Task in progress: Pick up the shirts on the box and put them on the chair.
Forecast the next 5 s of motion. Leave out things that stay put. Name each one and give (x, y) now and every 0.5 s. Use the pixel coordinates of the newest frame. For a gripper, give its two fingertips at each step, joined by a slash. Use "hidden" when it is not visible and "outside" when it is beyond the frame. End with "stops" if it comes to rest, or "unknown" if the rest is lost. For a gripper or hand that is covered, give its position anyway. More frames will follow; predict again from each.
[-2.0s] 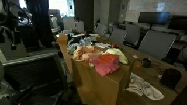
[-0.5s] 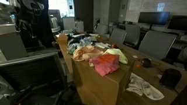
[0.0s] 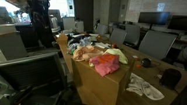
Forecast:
gripper: (47, 31)/(39, 27) (64, 25)/(58, 22) (72, 27)/(68, 25) (78, 36)/(74, 34) (79, 43)/(76, 40) (78, 48)/(76, 45) (77, 53)/(76, 50) (78, 54)/(77, 50) (77, 54)/(76, 50) (76, 57)/(76, 54) (76, 58)/(76, 57)

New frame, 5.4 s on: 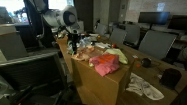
peach printed shirt: (86, 53) (80, 49) (66, 45) (50, 39) (39, 32) (27, 34) (14, 36) (21, 35) (15, 36) (15, 36) (15, 42)
gripper: (75, 55)/(75, 55) (69, 43)/(69, 43) (51, 27)/(51, 27) (37, 17)/(36, 18) (21, 12)/(21, 12) (10, 11)/(10, 11) (7, 12)/(6, 12) (5, 10)/(5, 10) outside (0, 15)/outside (2, 25)/(2, 25)

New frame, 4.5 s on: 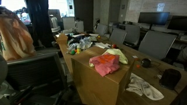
peach printed shirt: (15, 36) (15, 41) (14, 46) (14, 51) (16, 55) (19, 59) (21, 64) (23, 68) stops
gripper: (0, 15)/outside (2, 24)/(2, 24) (2, 34)/(2, 34) (3, 41)/(3, 41) (8, 48)/(7, 48) (12, 55)/(12, 55) (16, 57)/(14, 55) (20, 55)/(18, 50) (33, 40)/(29, 35) (51, 28)/(47, 24) (68, 25)/(66, 22)

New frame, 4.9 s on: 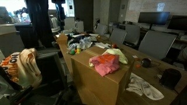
gripper: (63, 26)/(61, 22) (77, 26)/(76, 23) (84, 29)/(84, 27) (89, 37)/(90, 34) (96, 39)/(95, 36) (100, 37)/(99, 35) (102, 43)/(101, 41) (101, 50)/(101, 48) (104, 53)/(103, 51) (104, 54)/(104, 52) (106, 53)/(105, 50)

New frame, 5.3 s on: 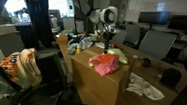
pink shirt with orange print: (105, 63) (105, 64) (105, 64) (104, 64) (104, 64) (103, 61) (95, 56) (85, 47) (73, 36) (60, 31) (53, 28)
light green shirt: (114, 56) (114, 56) (114, 56) (114, 57) (113, 56) (108, 54) (90, 45) (71, 33) (54, 24) (39, 18) (30, 14)
gripper: (106, 54)/(105, 51) (103, 60)/(103, 57) (102, 61)/(102, 58) (102, 60)/(102, 59) (102, 59)/(102, 58) (101, 52)/(101, 51) (94, 38)/(94, 38) (78, 22)/(78, 22) (61, 9)/(61, 9) (44, 1)/(44, 1) outside

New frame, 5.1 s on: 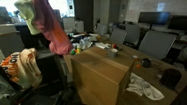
pink shirt with orange print: (52, 28) (47, 25) (43, 28) (42, 30) (42, 32) (43, 35) (42, 39) (42, 41) (41, 43) (41, 45) (40, 47)
light green shirt: (28, 14) (24, 12) (20, 14) (20, 16) (21, 19) (20, 25) (19, 32) (17, 36) (16, 40) (14, 44) (14, 46)
gripper: outside outside outside (24, 1)/(23, 1) (27, 3)/(26, 3) (26, 7)/(26, 8) (25, 17)/(25, 17) (25, 23)/(24, 23) (24, 27)/(23, 27) (23, 31)/(23, 32) (23, 36)/(23, 36)

